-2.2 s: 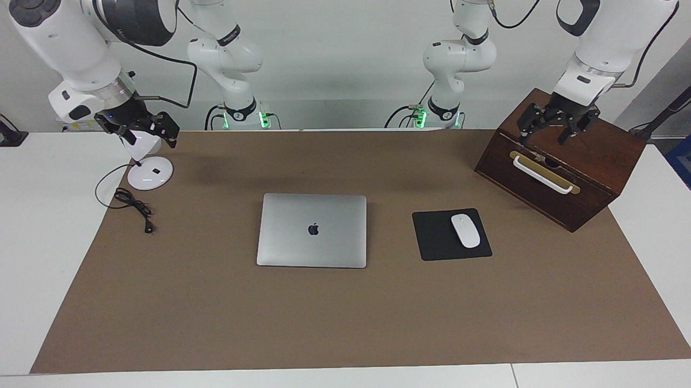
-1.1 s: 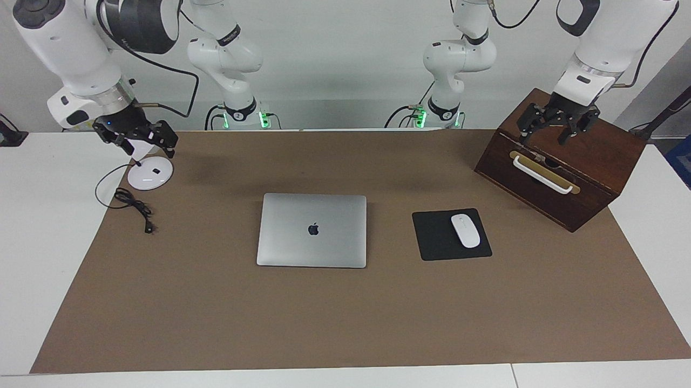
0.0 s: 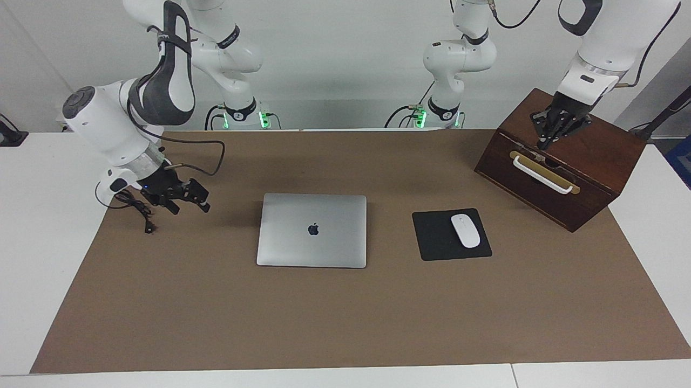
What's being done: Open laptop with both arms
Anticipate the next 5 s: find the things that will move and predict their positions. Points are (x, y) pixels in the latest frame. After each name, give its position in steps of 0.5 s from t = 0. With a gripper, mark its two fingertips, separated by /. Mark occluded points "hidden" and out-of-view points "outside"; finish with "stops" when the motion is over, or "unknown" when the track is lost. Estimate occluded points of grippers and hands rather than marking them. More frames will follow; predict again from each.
robot's left gripper: (544, 149)/(545, 149) (547, 162)/(547, 162) (531, 177)/(532, 177) (504, 190)/(504, 190) (477, 202)/(477, 202) (447, 208)/(447, 208) (419, 208)/(419, 208) (399, 206)/(399, 206) (385, 209)/(385, 209) (372, 210)/(372, 210) (366, 208)/(367, 209)
robot's right gripper: (204, 210)/(227, 209) (231, 199)/(247, 202) (270, 192)/(281, 199) (300, 180)/(306, 189) (307, 171)/(313, 181) (301, 179)/(307, 187) (298, 187)/(304, 196) stops

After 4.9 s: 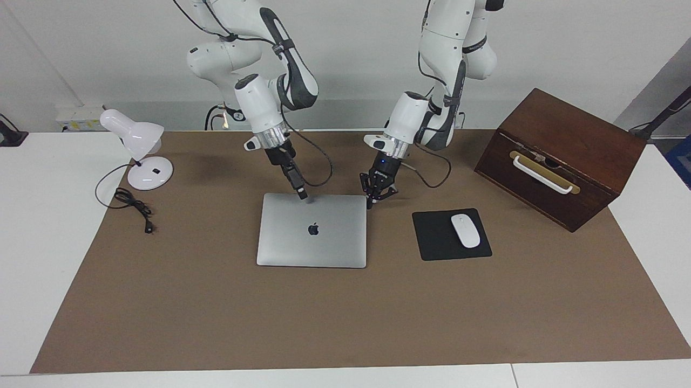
robot's right gripper: (297, 189)/(304, 198) (295, 190)/(302, 199) (296, 191)/(303, 199) (290, 195)/(298, 204) (291, 197)/(298, 205) (291, 199)/(299, 208) (300, 207)/(308, 214) (301, 222)/(309, 229) (305, 244)/(311, 252) (304, 256)/(311, 264) (309, 264)/(317, 273)

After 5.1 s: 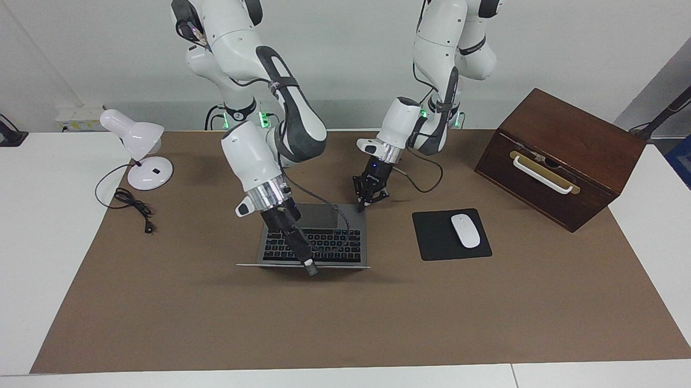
robot's left gripper: (361, 213)/(361, 213) (363, 215)/(363, 215) (372, 208)/(372, 208) (395, 208)/(405, 212) (432, 203)/(464, 211) (487, 175)/(520, 179) (512, 131)/(549, 134) (522, 131)/(559, 132) (519, 132)/(556, 133) stops
robot's right gripper: (311, 263)/(319, 272) (343, 211)/(348, 221) (291, 175)/(297, 186) (256, 187)/(281, 188) (217, 168)/(248, 166) (175, 144)/(211, 142) (145, 126)/(182, 126) (152, 130)/(188, 131) (159, 136)/(194, 136) stops

